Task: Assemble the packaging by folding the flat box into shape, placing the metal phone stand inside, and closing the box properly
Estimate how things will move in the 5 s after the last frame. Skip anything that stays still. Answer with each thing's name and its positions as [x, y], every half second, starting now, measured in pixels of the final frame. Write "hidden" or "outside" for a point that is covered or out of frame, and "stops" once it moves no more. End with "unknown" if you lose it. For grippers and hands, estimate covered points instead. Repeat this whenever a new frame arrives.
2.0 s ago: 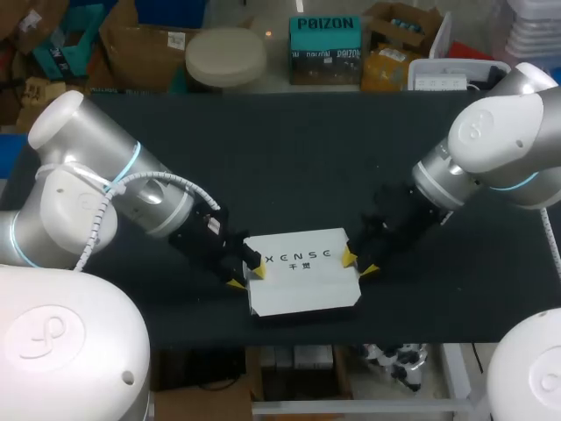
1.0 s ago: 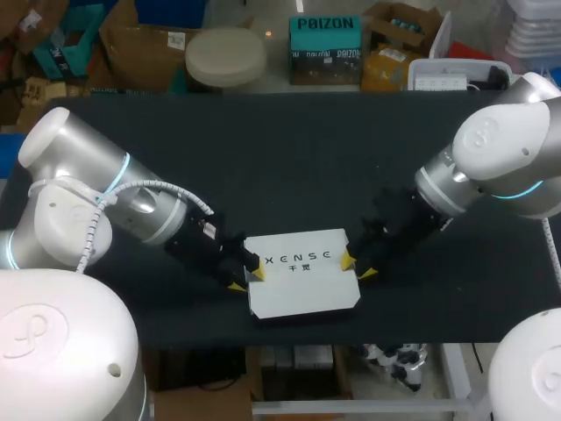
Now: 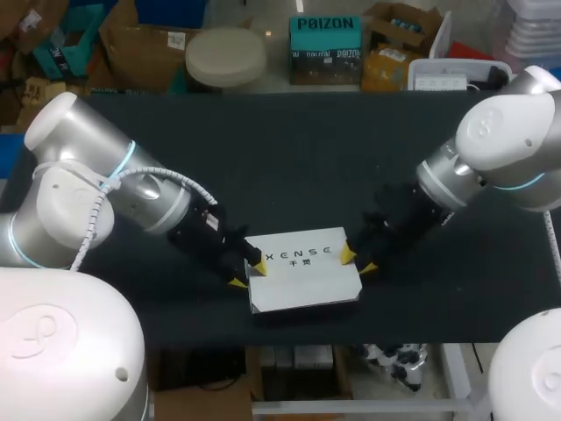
robot's left gripper: [250, 274] [250, 271] [251, 267] [252, 266] [252, 264] [253, 262] [253, 259] [252, 256] [252, 252] stops
robot's right gripper: [356, 264] [355, 261] [355, 259] [355, 256] [355, 255] [355, 254] [356, 252] [356, 250] [355, 247] [354, 244] [352, 242]

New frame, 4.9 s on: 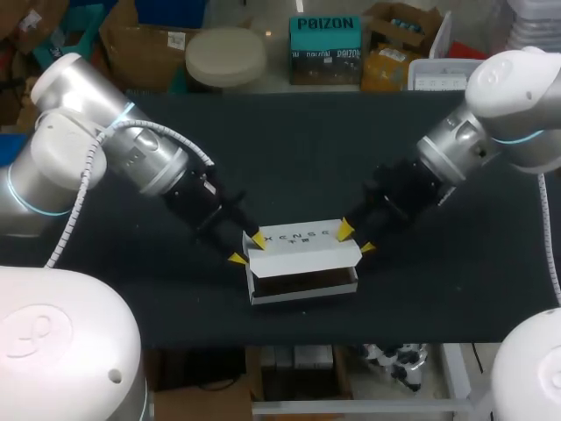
white cardboard box: [301, 261] [300, 261] [299, 260] [299, 259] [298, 258] [297, 257] [296, 256] [295, 256] [294, 255] stops
dark metal phone stand: hidden hidden [297, 261] [297, 259] [296, 259] [296, 258] [294, 257] [293, 257] [292, 256] [290, 254] [288, 252]
robot's left gripper: [250, 250] [249, 249] [248, 246] [246, 243] [245, 240] [246, 238] [243, 236] [241, 236] [240, 235] [238, 231] [237, 228]
robot's right gripper: [353, 243] [352, 241] [352, 238] [351, 236] [350, 232] [350, 231] [347, 228] [346, 226] [345, 224] [343, 221] [342, 219]

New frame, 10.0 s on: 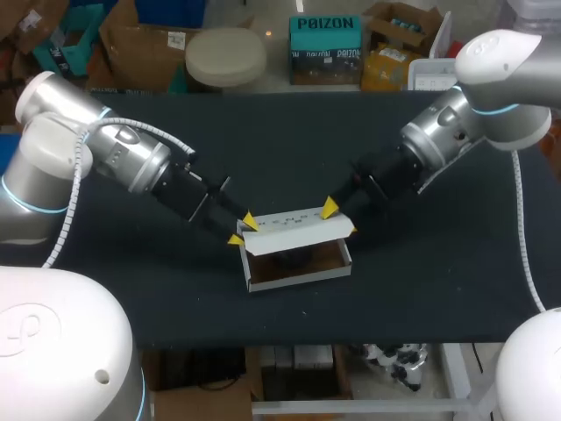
robot's left gripper: [245, 234] [244, 240] [245, 242] [245, 243] [243, 241] [242, 238] [238, 230] [236, 223] [247, 235] [244, 233] [253, 234]
robot's right gripper: [336, 224] [339, 230] [341, 233] stops

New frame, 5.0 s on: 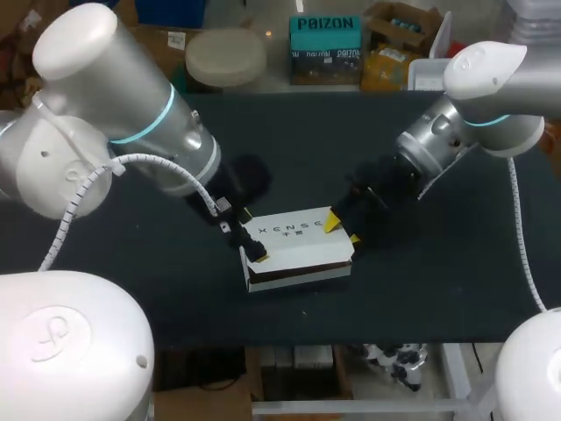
robot's left gripper: [253, 234] [255, 233] [262, 240] [272, 254] [274, 250] stops

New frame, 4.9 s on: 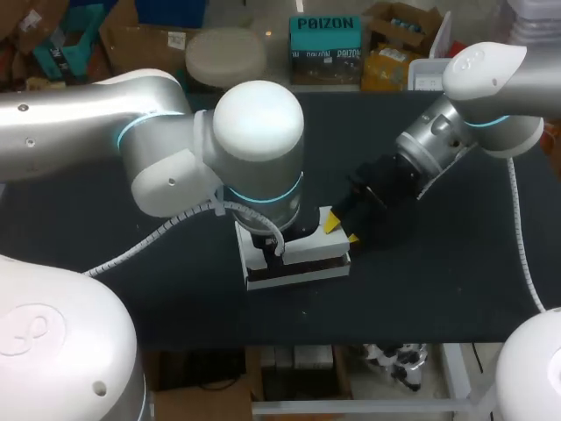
robot's left gripper: [271, 248] [272, 249] [272, 251] [272, 251] [273, 251] [272, 252] [272, 254] [273, 257] stops
robot's right gripper: [338, 236] [338, 236] [338, 236] [340, 235] [345, 233] [349, 233] [347, 235] [348, 235] [351, 234] [356, 232] [347, 242]

